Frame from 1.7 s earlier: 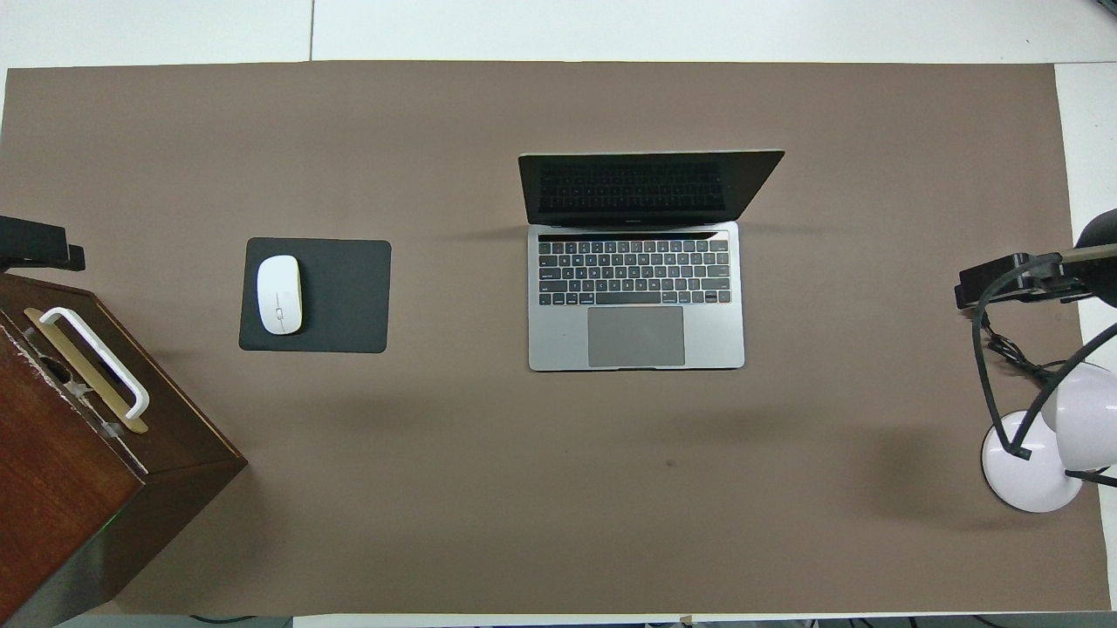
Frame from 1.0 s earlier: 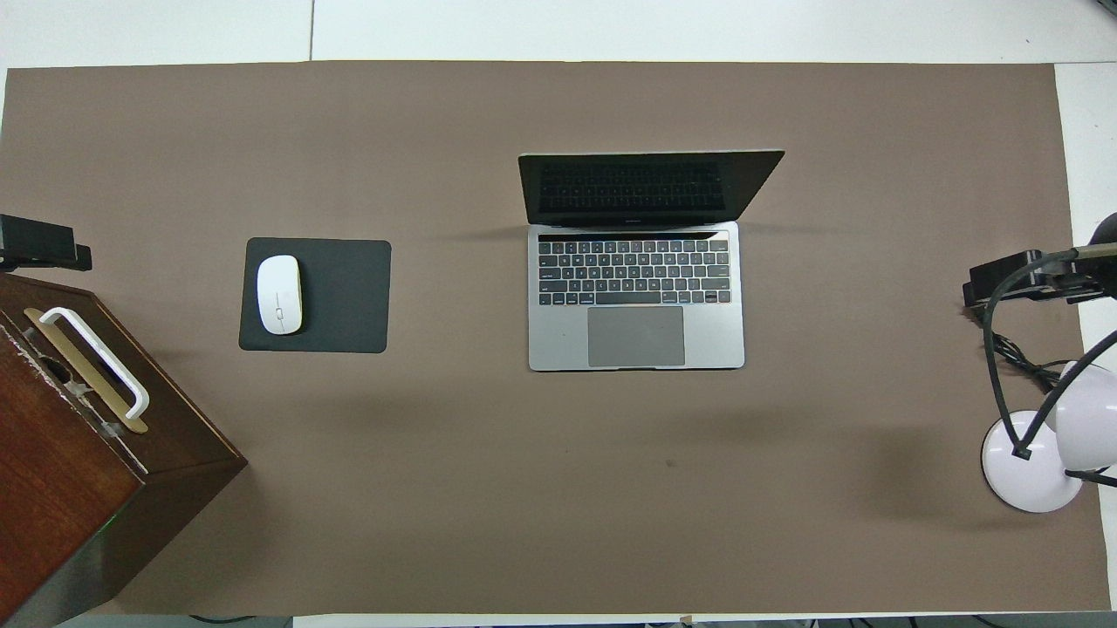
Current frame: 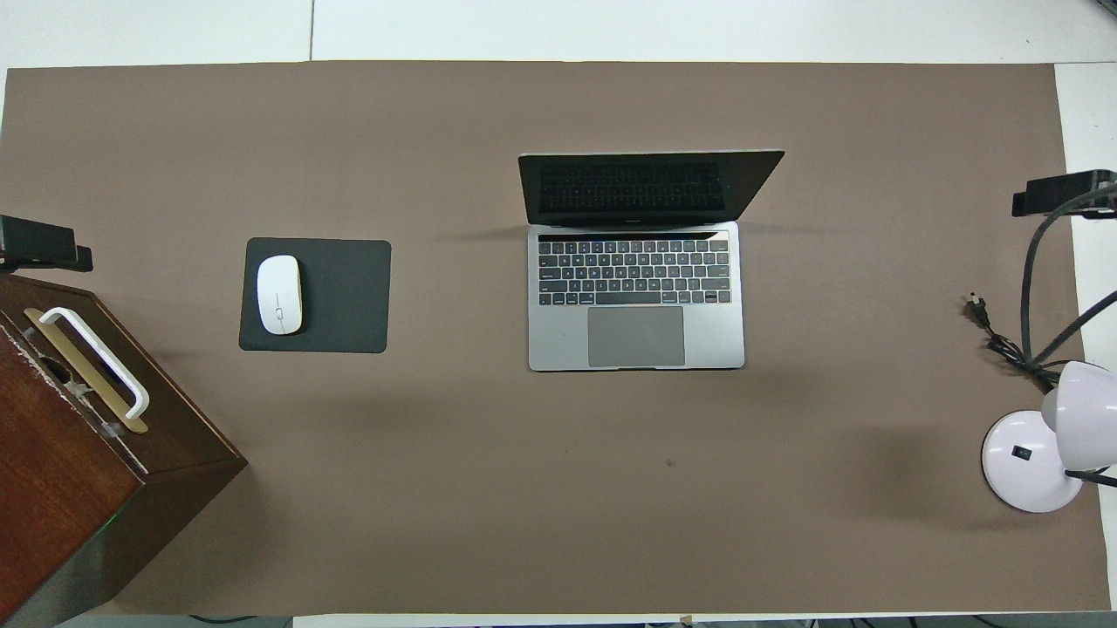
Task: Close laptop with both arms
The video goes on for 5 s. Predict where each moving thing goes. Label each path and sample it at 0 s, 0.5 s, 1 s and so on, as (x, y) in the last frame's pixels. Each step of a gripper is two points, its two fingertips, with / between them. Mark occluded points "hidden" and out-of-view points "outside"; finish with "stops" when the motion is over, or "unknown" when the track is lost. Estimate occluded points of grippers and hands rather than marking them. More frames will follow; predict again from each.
robot's left gripper: (78, 258)/outside (102, 258)/(7, 271) (147, 255)/(52, 261) (138, 237)/(93, 240) (128, 229)/(127, 229) (263, 223)/(262, 223) (407, 292)/(407, 292) (510, 322)/(509, 322) (561, 337)/(561, 337) (579, 350)/(578, 349) (575, 352)/(574, 352)
robot's right gripper: outside/(1020, 203) (1091, 124)/(1024, 121) (1026, 81)/(1022, 81) (927, 46)/(926, 46) (796, 53)/(795, 53) (689, 86)/(688, 85) (653, 103)/(652, 103) (653, 104)/(652, 104) (653, 112)/(652, 112) (650, 135)/(650, 135) (645, 176)/(645, 176)

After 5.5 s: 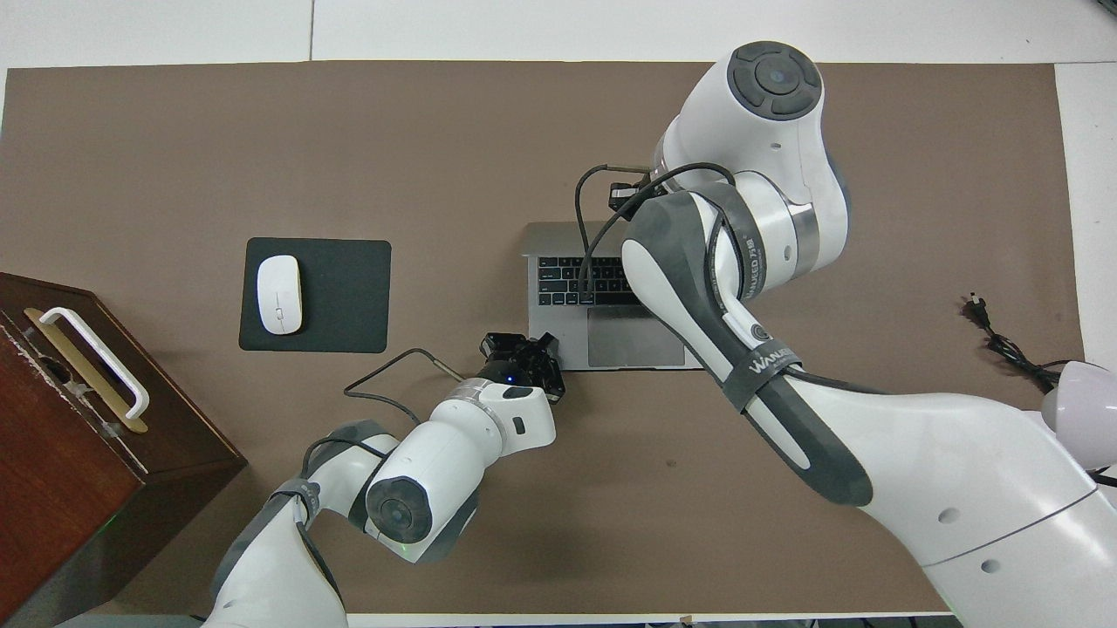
robot's left gripper: (547, 336)/(547, 335) (544, 334)/(544, 333) (544, 334)/(544, 334) (544, 335)/(544, 334) (543, 335)/(542, 335) (541, 336)/(541, 336) (540, 337)/(539, 337) (540, 337)/(539, 337) (539, 337)/(538, 337) (510, 345)/(510, 345) (467, 347)/(467, 346)
robot's right gripper: (644, 225)/(644, 225) (644, 257)/(644, 257) (644, 263)/(643, 263) (642, 271)/(642, 271) (643, 277)/(642, 277) (642, 278)/(642, 278) (659, 232)/(658, 232) (820, 137)/(784, 128) (968, 174)/(914, 169) (1065, 227)/(991, 220) (1086, 265)/(1014, 255)

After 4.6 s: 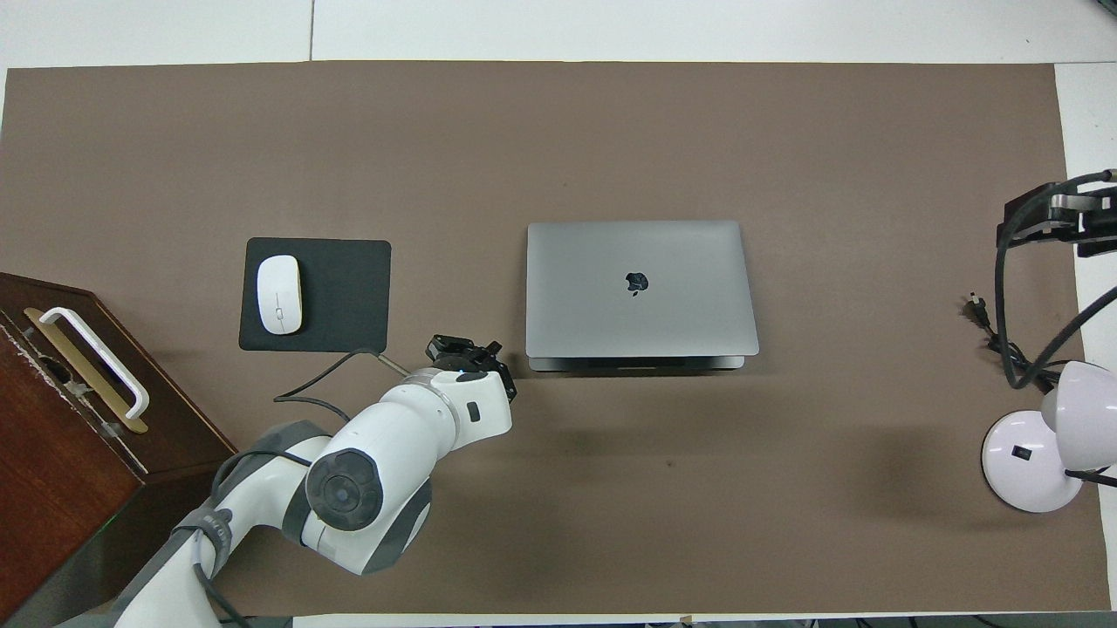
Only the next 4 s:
robot's left gripper: (494, 346)/(493, 345) (452, 337)/(446, 333) (362, 293)/(302, 274) (229, 259)/(151, 252) (98, 236)/(8, 249) (60, 223)/outside (71, 227)/outside (75, 233)/outside (77, 238)/outside
robot's right gripper: (1081, 246)/(1005, 238) (1089, 267)/(1017, 256) (1079, 253)/(996, 249) (1071, 265)/(984, 262) (1074, 300)/(976, 297) (1073, 311)/(976, 307) stops

